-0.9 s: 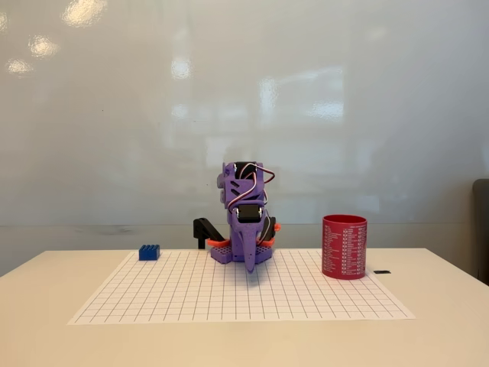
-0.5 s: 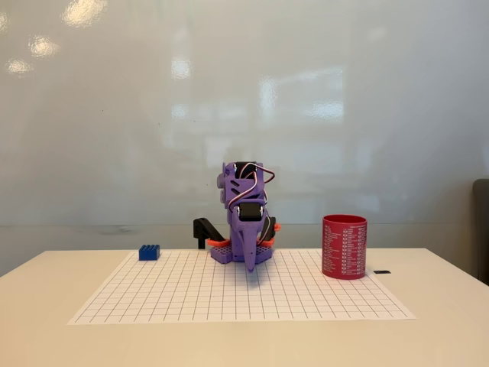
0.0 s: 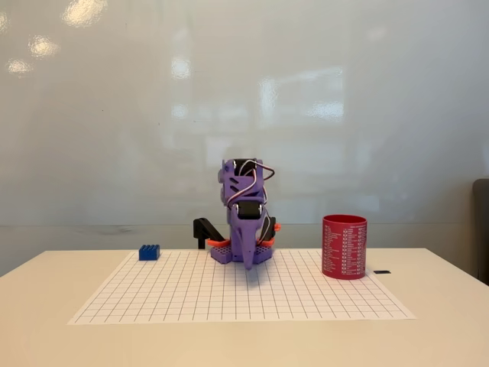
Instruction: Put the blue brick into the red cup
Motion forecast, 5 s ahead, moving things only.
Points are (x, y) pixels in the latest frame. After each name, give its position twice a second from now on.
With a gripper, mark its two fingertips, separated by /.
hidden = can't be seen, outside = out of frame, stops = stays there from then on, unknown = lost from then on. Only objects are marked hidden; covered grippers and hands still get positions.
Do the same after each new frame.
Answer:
blue brick: (149, 252) (149, 252) (149, 252) (149, 252) (149, 252) (149, 252) (151, 252) (153, 252) (129, 230) (143, 209) (256, 189)
gripper: (251, 272)/(251, 272) (210, 224)/(210, 224) (149, 212)/(149, 212) (148, 221)/(148, 221) (163, 241)/(163, 241) (164, 242)/(123, 241) (167, 250)/(117, 251) (165, 258)/(152, 259) (127, 229)/(113, 226) (143, 226)/(127, 224) (291, 204)/(296, 202)

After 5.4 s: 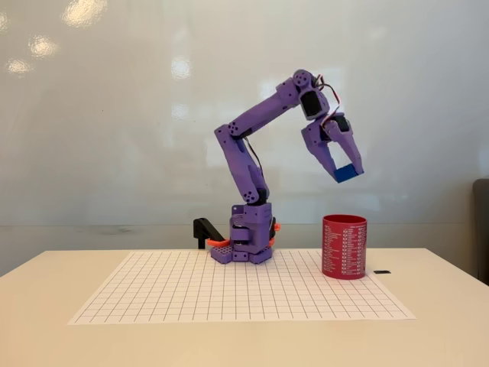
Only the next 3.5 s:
gripper: (343, 184)/(357, 179) (340, 198)/(358, 193) (335, 188)/(384, 173) (340, 195)/(341, 195) (347, 205)/(348, 205) (277, 229)/(277, 229) (227, 197)/(227, 197) (235, 212)/(235, 212)

